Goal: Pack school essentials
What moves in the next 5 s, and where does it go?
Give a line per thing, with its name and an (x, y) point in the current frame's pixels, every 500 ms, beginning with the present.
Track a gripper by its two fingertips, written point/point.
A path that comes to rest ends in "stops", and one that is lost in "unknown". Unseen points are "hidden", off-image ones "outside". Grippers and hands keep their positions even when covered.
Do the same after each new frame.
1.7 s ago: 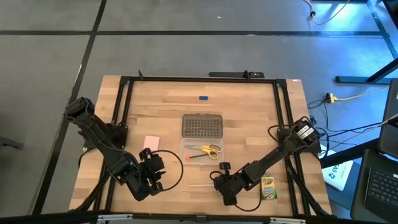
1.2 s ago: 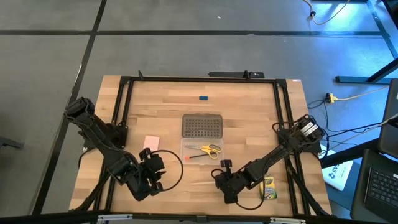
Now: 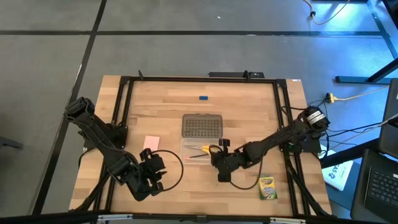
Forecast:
robot's left gripper: (165, 168)/(166, 172) (165, 168)/(166, 172) (165, 169)/(166, 172) (165, 169)/(166, 172) (163, 169)/(165, 172) (151, 180)/(154, 182) (138, 194)/(141, 195) (135, 195)/(139, 197) stops
robot's right gripper: (213, 161)/(213, 160) (213, 160)/(213, 159) (213, 162)/(213, 161) (214, 162)/(214, 159) (214, 164)/(215, 159) (213, 164)/(213, 159) (211, 170)/(210, 165) (210, 175)/(210, 170) stops

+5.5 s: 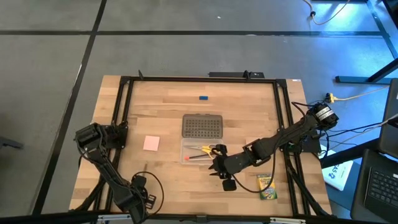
gray pen: (142, 178) (146, 176) (155, 174) (171, 169) (188, 162) (205, 155) (211, 153) (207, 156) (205, 156) stops
robot's left gripper: (136, 195)/(138, 196) (138, 195)/(139, 195) (145, 188)/(146, 189) (155, 181)/(155, 182) (164, 175)/(164, 176) (187, 157)/(187, 158) (195, 156)/(195, 157) (193, 160)/(194, 161) (188, 161)/(188, 162) stops
robot's right gripper: (210, 175)/(209, 170) (214, 175)/(213, 169) (219, 172)/(217, 167) (219, 172)/(218, 166) (221, 171)/(219, 166) (227, 168)/(225, 162) stops

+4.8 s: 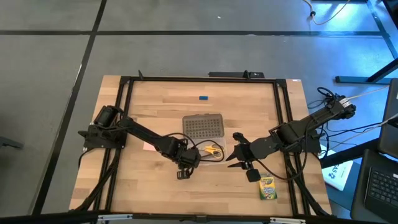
robot's left gripper: (188, 161)/(188, 163) (188, 159)/(189, 163) (182, 158)/(182, 162) (175, 160)/(176, 164) (181, 166)/(181, 169) (187, 170)/(187, 172) (189, 167)/(189, 167) stops
robot's right gripper: (228, 167)/(226, 162) (228, 167)/(227, 162) (234, 166)/(232, 161) (245, 169)/(244, 164) (250, 177)/(249, 172) (254, 183)/(253, 177) (257, 181)/(257, 176) (256, 180)/(256, 175) (256, 175)/(258, 171) (258, 175)/(260, 171) (263, 181)/(266, 179)

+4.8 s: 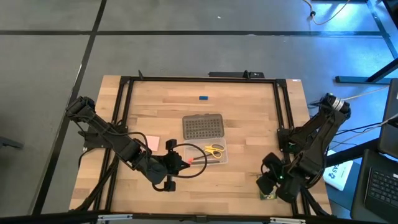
yellow and green crayon box: (267, 188) (267, 188) (267, 188) (267, 188) (267, 188) (267, 188) (267, 188) (265, 188) (264, 186) (262, 185) (250, 177)
robot's right gripper: (261, 179)/(264, 176) (264, 186)/(268, 183) (262, 191)/(273, 186) (262, 193)/(275, 187) (261, 192)/(276, 186) (261, 192)/(276, 185) (260, 191)/(275, 185) (258, 192)/(272, 183) (259, 191)/(272, 183) (257, 190)/(268, 182) (248, 183)/(257, 172)

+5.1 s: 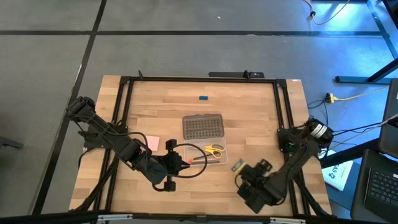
yellow and green crayon box: (248, 175) (222, 163) (210, 154) (208, 154) (207, 153) (207, 153) (207, 153) (207, 153) (206, 152) stops
robot's left gripper: (190, 166)/(190, 166) (190, 165)/(190, 166) (189, 165)/(189, 165) (182, 153)/(182, 154) (179, 148)/(180, 148) stops
robot's right gripper: (244, 180)/(252, 169) (224, 168)/(227, 153) (215, 160)/(215, 146) (214, 157)/(213, 143) (214, 157)/(213, 144) (214, 157)/(212, 144) (214, 157)/(212, 144) (214, 157)/(212, 144) (214, 158)/(212, 142) (210, 158)/(210, 141) (214, 164)/(213, 147)

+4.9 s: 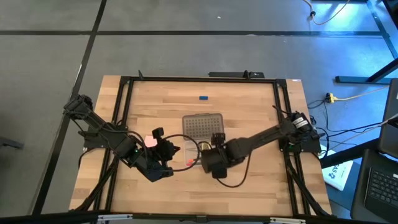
robot's left gripper: (180, 148)/(180, 148) (180, 146)/(181, 147) (161, 150)/(161, 150) (147, 146)/(147, 146) (140, 145)/(141, 145) (149, 152)/(150, 152) (152, 152)/(152, 152) (152, 150)/(153, 151) (150, 146)/(156, 149) (146, 142)/(159, 147) (143, 141)/(158, 144)
robot's right gripper: (213, 163)/(213, 146) (216, 168)/(215, 150) (216, 167)/(216, 149) (216, 167)/(216, 149) (213, 169)/(212, 150) (207, 168)/(205, 149) stops

